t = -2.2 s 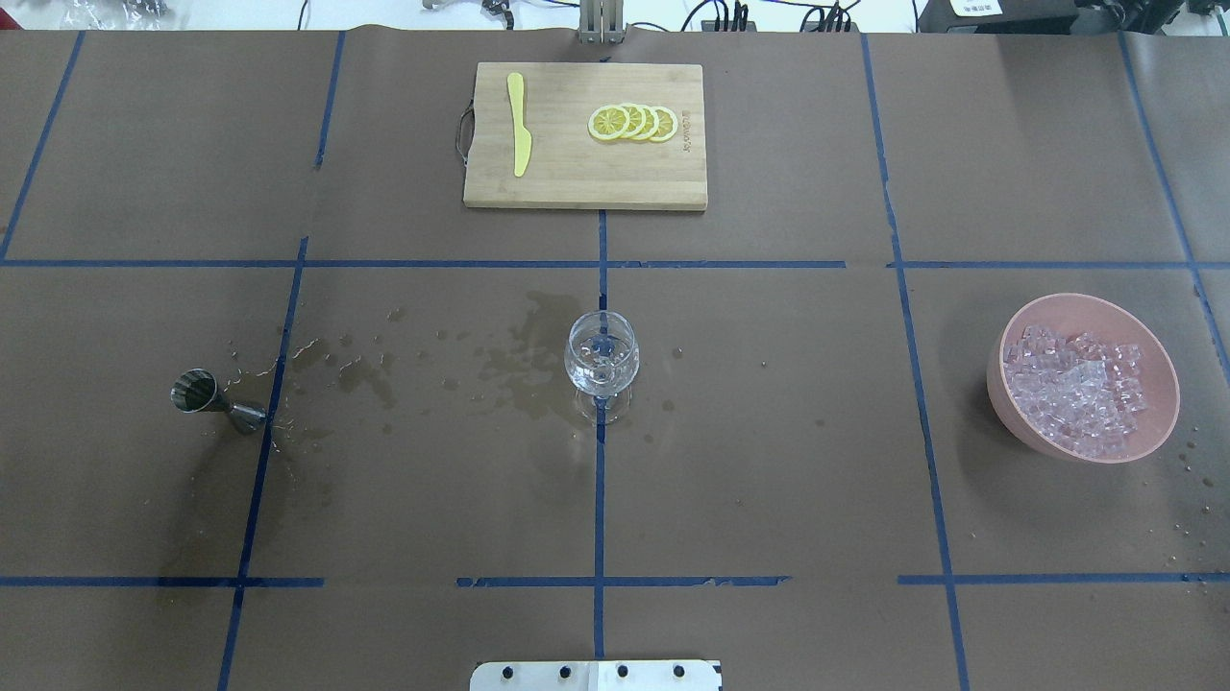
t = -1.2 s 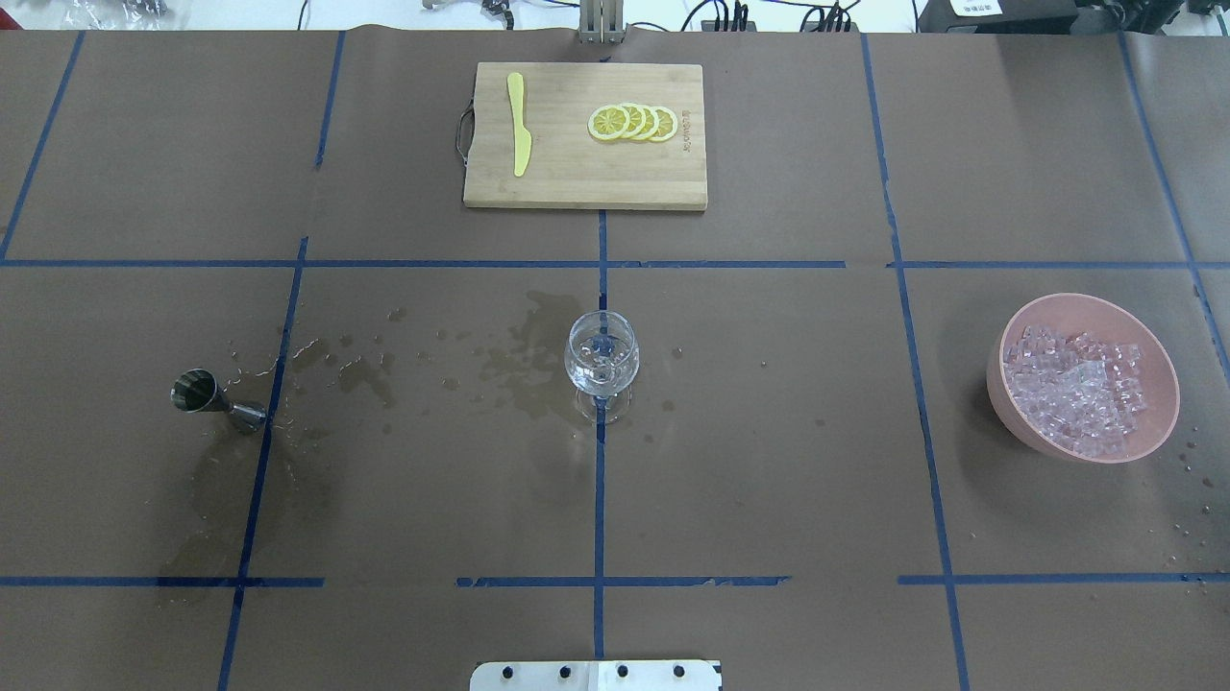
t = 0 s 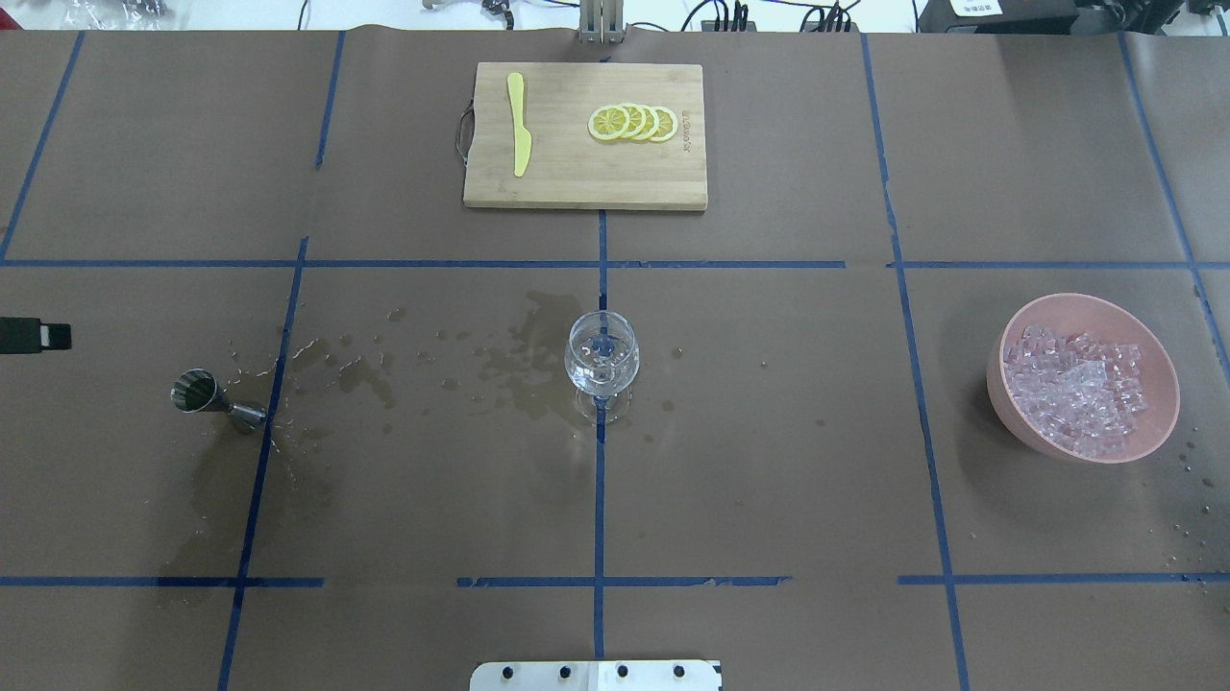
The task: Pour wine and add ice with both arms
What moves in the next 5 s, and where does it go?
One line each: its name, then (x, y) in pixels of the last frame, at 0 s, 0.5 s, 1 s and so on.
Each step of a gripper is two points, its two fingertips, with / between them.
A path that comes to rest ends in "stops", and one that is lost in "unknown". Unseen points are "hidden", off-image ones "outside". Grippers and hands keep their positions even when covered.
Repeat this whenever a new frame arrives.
robot's left gripper: outside/(68, 338) (55, 370)/(137, 366) (72, 377)/(156, 374) (94, 412)/(180, 412) (91, 440)/(177, 431) (99, 457)/(176, 436) (123, 459)/(195, 436) (126, 471)/(207, 457) (146, 464)/(228, 453) (162, 453)/(242, 443) (157, 449)/(238, 440)

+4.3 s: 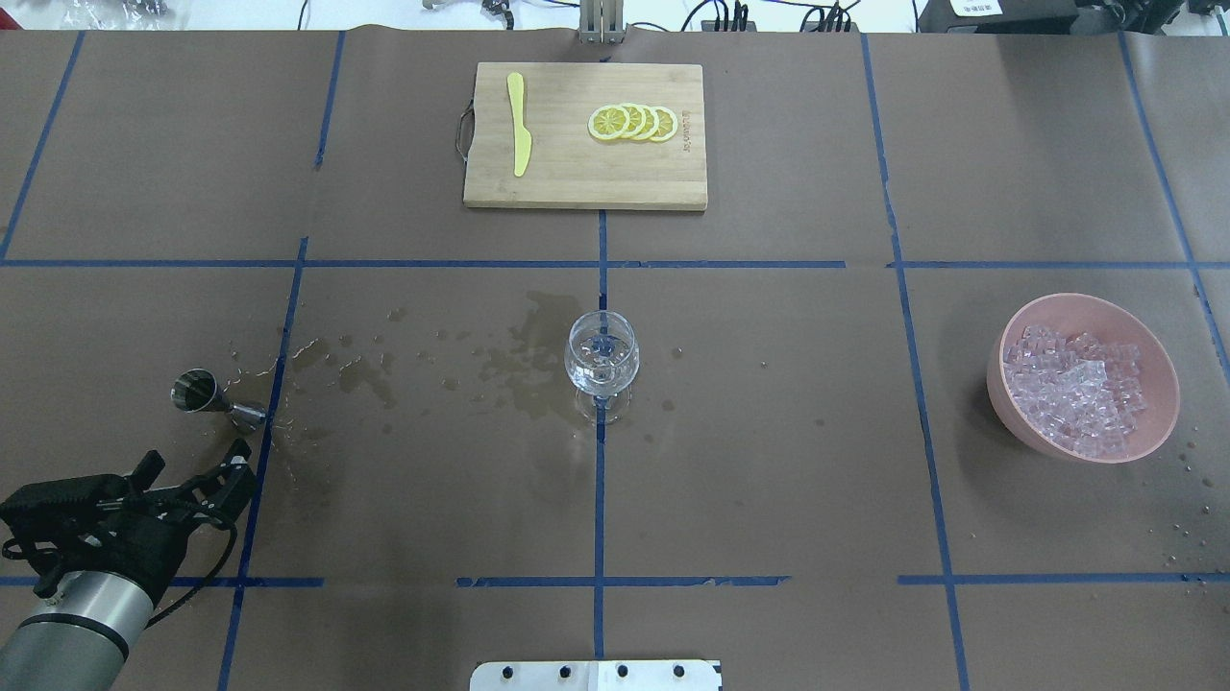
robot's left gripper: (162, 455)/(243, 445) (158, 450)/(238, 441) (171, 445)/(250, 438) (176, 443)/(254, 437) (182, 437)/(259, 430) (191, 420)/(267, 411) (198, 406)/(268, 397) (202, 392)/(264, 383) (206, 386)/(258, 378) (212, 385)/(253, 379) (217, 381)/(242, 378)

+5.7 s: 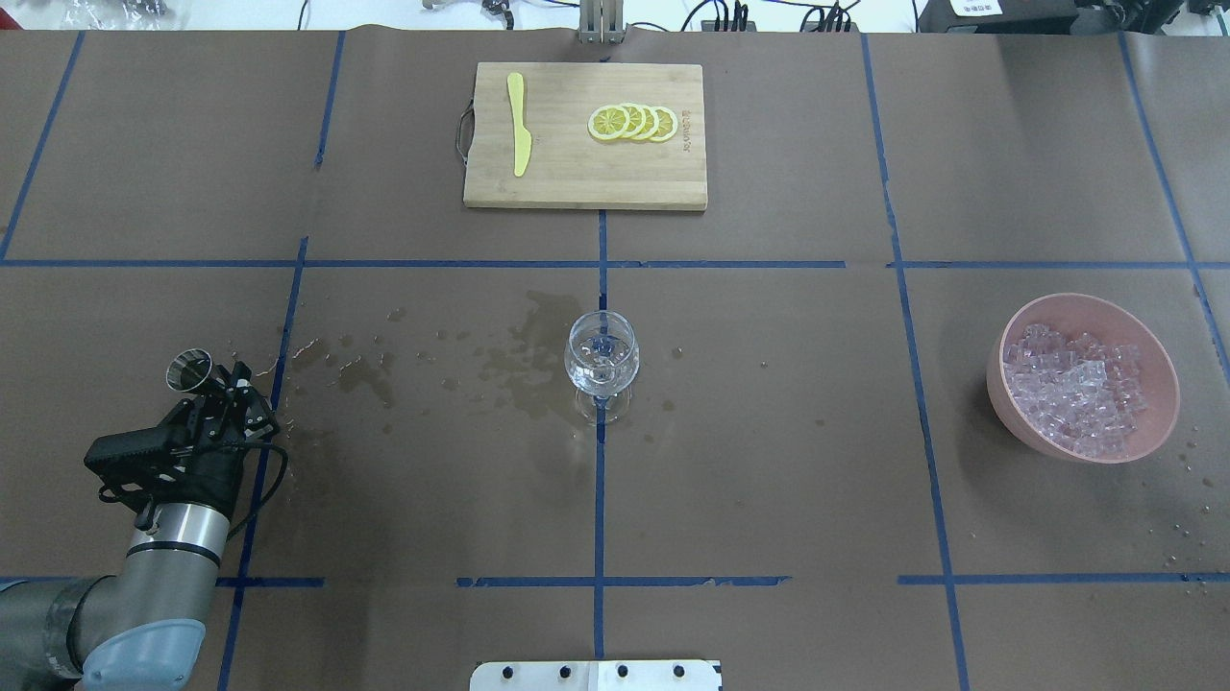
steel jigger: (209, 384) (212, 348) (242, 297) (291, 261) (329, 255) (364, 255) (426, 258) (473, 267) (502, 286) (523, 299) (522, 298)
robot's left gripper: (228, 369)/(244, 366) (230, 333)/(246, 331) (243, 280)/(262, 280) (313, 243)/(333, 244) (343, 232)/(364, 236) (368, 237)/(388, 242) (426, 239)/(446, 245) (472, 250)/(492, 256) (496, 277)/(514, 285) (515, 284)/(533, 293) (516, 281)/(532, 291)
robot's right gripper: outside outside outside outside outside (1180, 238)/outside (1157, 246)/outside (1149, 249)/outside (1140, 253)/(1223, 261) (1128, 259)/(1210, 267) (1116, 276)/(1198, 284)

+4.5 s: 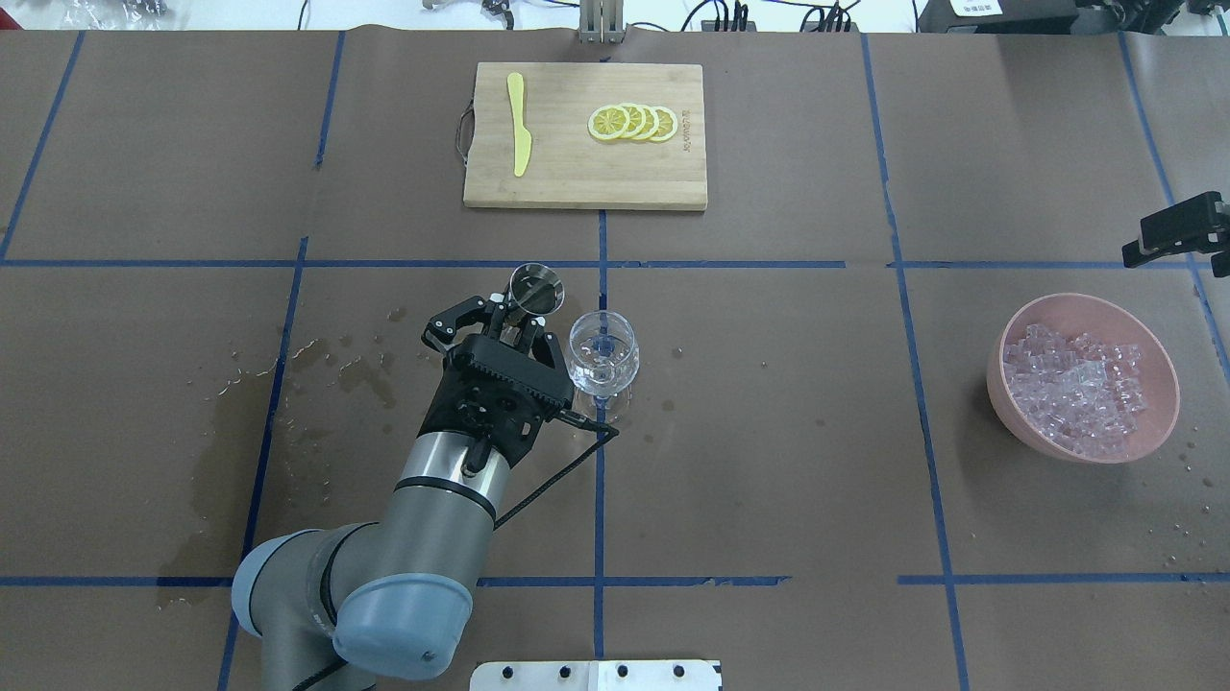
robot's left gripper: (515, 284)/(533, 293) (516, 281)/(532, 291) (508, 270)/(522, 281) (510, 266)/(522, 278) (511, 263)/(521, 277) (508, 258)/(515, 272) (507, 252)/(511, 266) (523, 257)/(525, 271) (527, 260)/(529, 273) (520, 262)/(528, 275) (497, 253)/(511, 265)
robot's right gripper: (1128, 259)/(1210, 267) (1117, 276)/(1198, 283) (1119, 300)/(1199, 308) (1118, 303)/(1198, 311) (1116, 304)/(1196, 313) (1111, 307)/(1191, 317) (1107, 310)/(1187, 319) stops

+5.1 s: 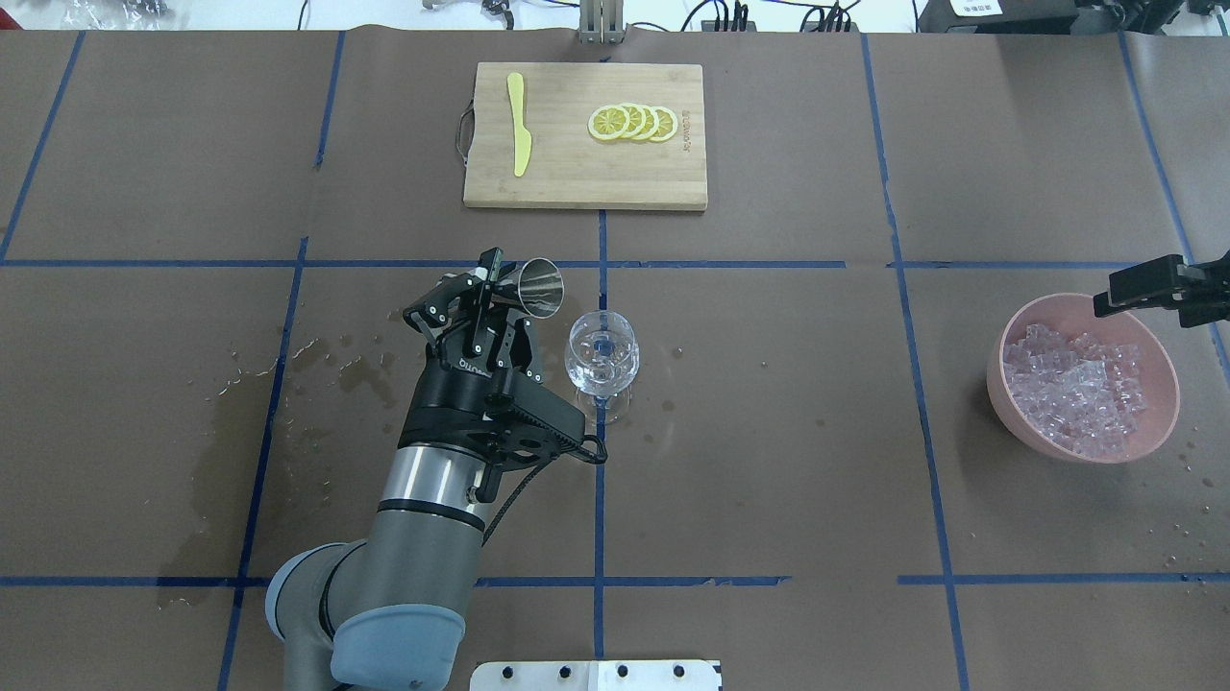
steel jigger: (515, 292) (477, 279) (438, 267) (375, 259) (279, 263) (210, 277) (159, 287) (156, 292) (154, 296) (150, 301) (146, 305)
robot's left gripper: (493, 252)/(508, 264) (465, 249)/(482, 259) (427, 231)/(445, 241) (384, 230)/(403, 239) (284, 244)/(305, 252) (217, 261)/(237, 268) (179, 269)/(199, 275) (177, 272)/(197, 278) (175, 278)/(195, 284) (171, 285)/(191, 291) (170, 290)/(189, 295)
robot's right gripper: (1098, 307)/(1178, 317) (1097, 307)/(1177, 316) (1095, 311)/(1175, 320) (1091, 313)/(1171, 321) (1080, 321)/(1161, 326) (1088, 348)/(1169, 347) (1078, 358)/(1157, 354) (1061, 358)/(1136, 354) (1049, 364)/(1123, 360) (1050, 370)/(1120, 366) (1054, 372)/(1111, 368)

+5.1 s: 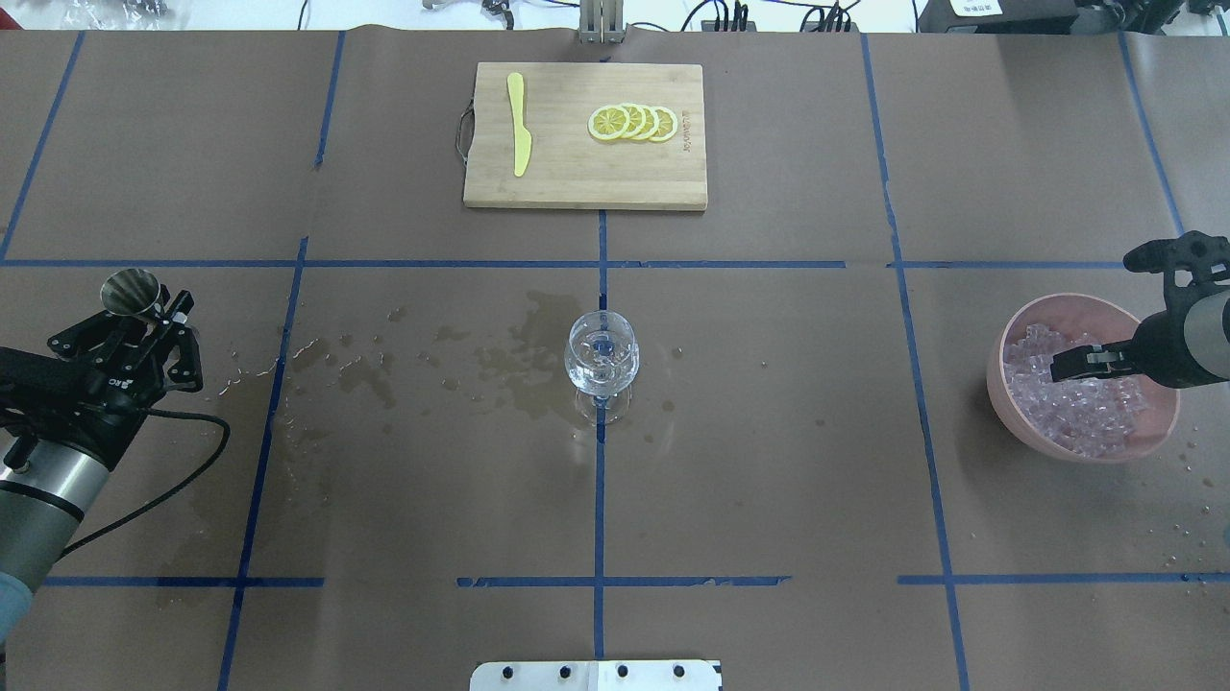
steel jigger: (146, 305) (146, 307) (146, 307) (150, 309) (157, 315) (178, 335) (200, 358) (210, 372) (213, 376) (217, 381) (223, 387)
clear ice cube: (1063, 369) (1064, 368) (1070, 367) (1076, 360) (1084, 350) (1097, 329) (1100, 316) (1099, 310) stops
robot's left gripper: (170, 290)/(189, 295) (171, 292)/(190, 297) (171, 293)/(190, 297) (174, 293)/(193, 297) (181, 299)/(199, 303) (209, 323)/(226, 325) (220, 347)/(236, 348) (233, 356)/(249, 358) stops
robot's right gripper: (1055, 372)/(1111, 368) (1058, 374)/(1112, 370) (1067, 375)/(1099, 373) (1071, 375)/(1088, 375) (1080, 352)/(1097, 352) (1091, 328)/(1109, 328) (1097, 312)/(1114, 312) stops

